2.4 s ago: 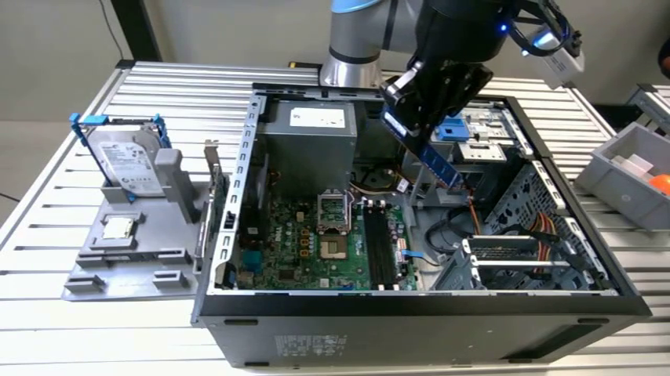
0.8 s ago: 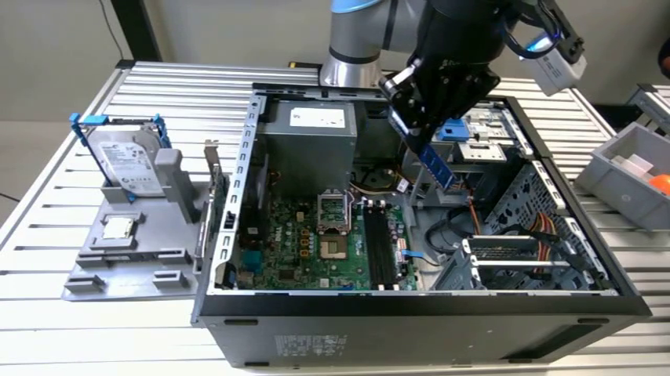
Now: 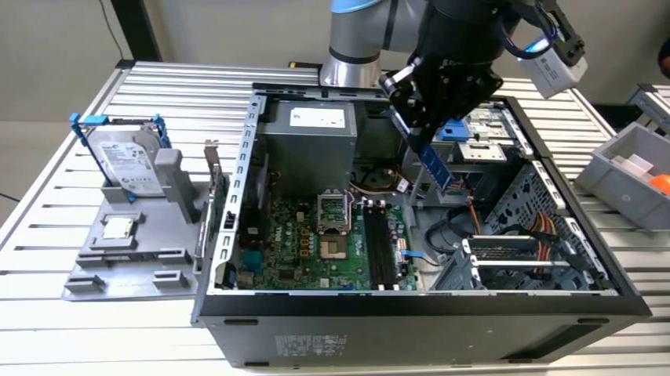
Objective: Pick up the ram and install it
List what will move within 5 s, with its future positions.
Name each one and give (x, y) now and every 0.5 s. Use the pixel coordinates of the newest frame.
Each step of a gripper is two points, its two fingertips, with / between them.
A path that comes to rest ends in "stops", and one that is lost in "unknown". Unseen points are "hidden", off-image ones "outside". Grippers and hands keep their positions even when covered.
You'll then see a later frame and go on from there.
RAM stick: (419, 149) (419, 150) (419, 150) (419, 150) (419, 151) (418, 153) (418, 155) (417, 157) (417, 159) stops
gripper: (417, 147)/(417, 147) (417, 146)/(417, 146) (418, 146)/(418, 146) (418, 147)/(418, 147) (417, 148)/(417, 148) (416, 150)/(416, 150) (416, 152)/(416, 152) (415, 154)/(415, 154) (414, 156)/(414, 156) stops

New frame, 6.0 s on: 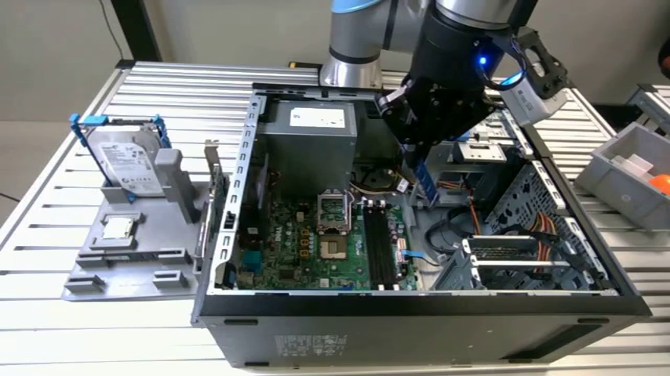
RAM stick: (415, 166) (415, 168) (414, 169) (414, 171) (414, 173) (413, 174) (413, 176) (413, 177) stops
gripper: (413, 162)/(413, 162) (412, 164)/(412, 164) (412, 166)/(412, 166) (411, 167)/(411, 167) (411, 169)/(411, 169) (411, 170)/(411, 170) (410, 172)/(410, 172) (410, 173)/(410, 173) stops

